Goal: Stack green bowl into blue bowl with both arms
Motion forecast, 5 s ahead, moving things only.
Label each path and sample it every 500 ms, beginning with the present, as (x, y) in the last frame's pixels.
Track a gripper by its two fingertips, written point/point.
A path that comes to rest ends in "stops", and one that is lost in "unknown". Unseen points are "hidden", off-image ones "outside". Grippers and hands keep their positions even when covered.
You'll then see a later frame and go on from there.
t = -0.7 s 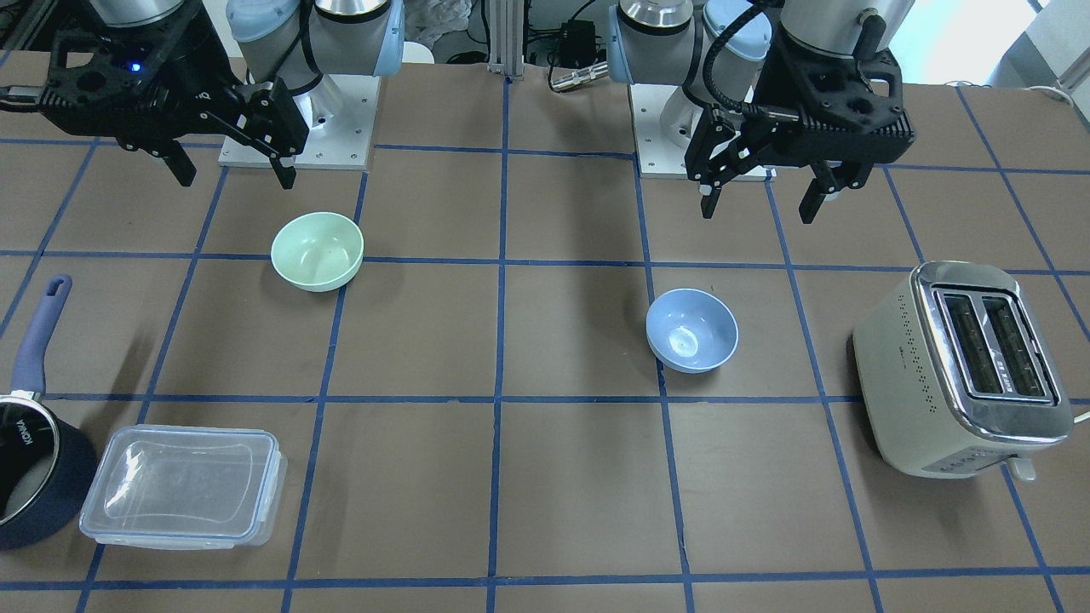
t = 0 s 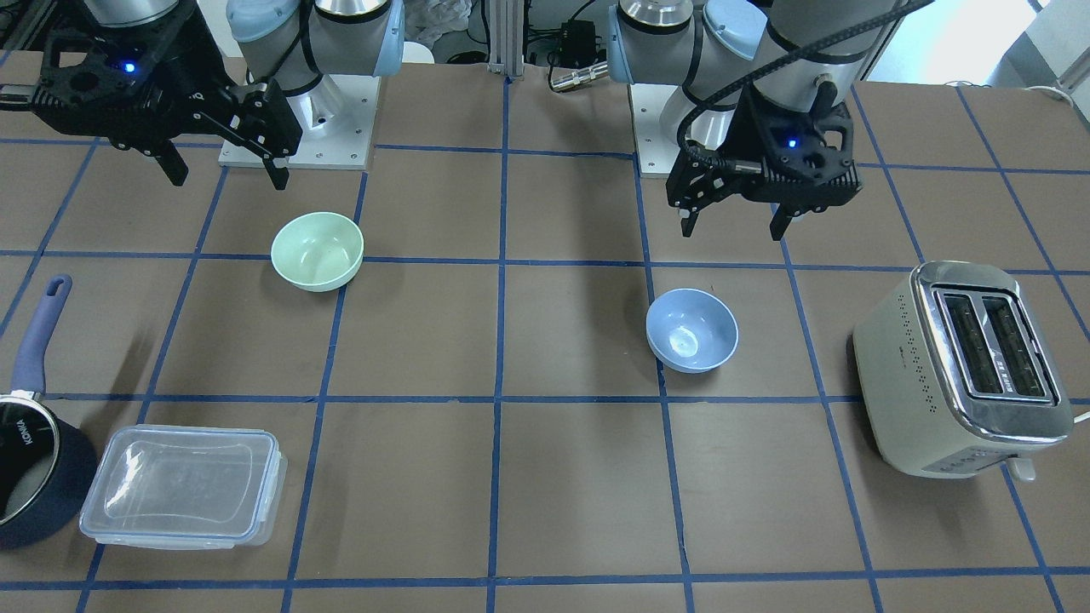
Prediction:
blue bowl: (691, 330) (691, 330) (690, 332) (686, 339) (682, 345) (593, 334) (509, 324) (514, 325) (511, 326) stops
robot's left gripper: (771, 235)/(690, 233) (718, 298)/(653, 301) (684, 321)/(626, 323) (661, 334)/(624, 335) (644, 346)/(641, 346) (543, 356)/(539, 356) (462, 335)/(458, 336) (474, 339)/(471, 340) (484, 337)/(460, 342) (565, 330)/(497, 333) (731, 283)/(652, 280)
robot's right gripper: (282, 186)/(190, 182) (282, 185)/(189, 182) (281, 185)/(188, 182) (281, 185)/(188, 182) (281, 185)/(188, 182) (282, 185)/(189, 182) (283, 185)/(190, 182) (275, 187)/(183, 188) (269, 238)/(193, 244) (304, 257)/(245, 261) (299, 262)/(265, 263)

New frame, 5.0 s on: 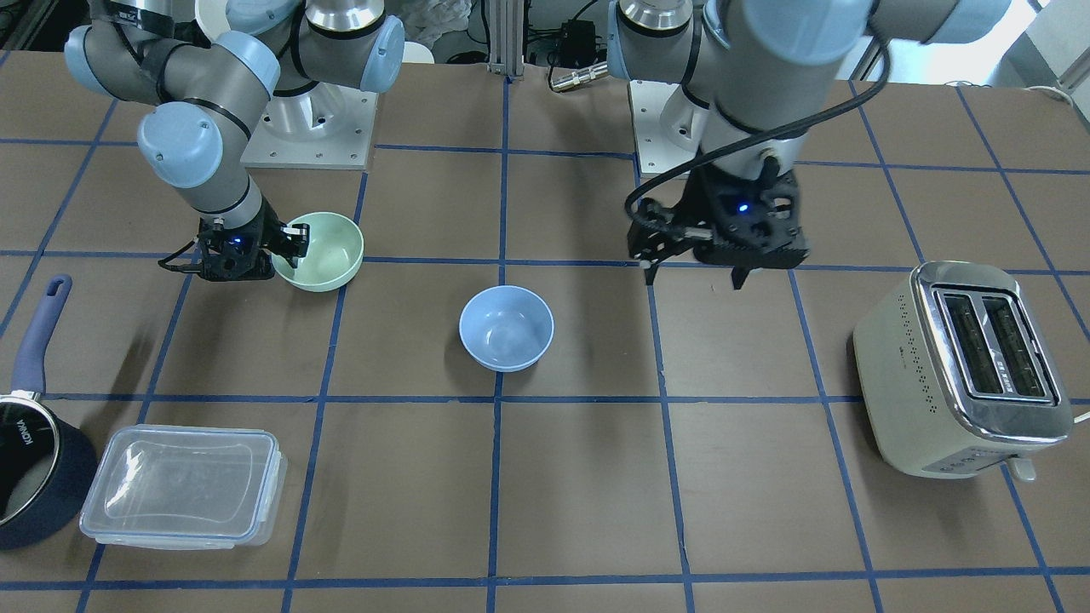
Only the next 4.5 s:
green bowl: (317, 250) (336, 275) (379, 296) (469, 312) (501, 320) stops
robot's left gripper: (726, 286)/(647, 284) (825, 232)/(741, 225) (841, 226)/(755, 223) (830, 216)/(749, 220) (820, 212)/(741, 216) (817, 210)/(739, 214) (818, 210)/(740, 215) (825, 211)/(746, 216) (841, 211)/(759, 217) (839, 204)/(757, 210)
robot's right gripper: (300, 262)/(264, 263) (283, 275)/(279, 275) (344, 308)/(341, 308) (441, 320)/(438, 320) (462, 316)/(455, 316) (465, 319)/(411, 319) (431, 269)/(355, 268) (318, 183)/(235, 190) (285, 172)/(197, 172) (277, 193)/(184, 189)

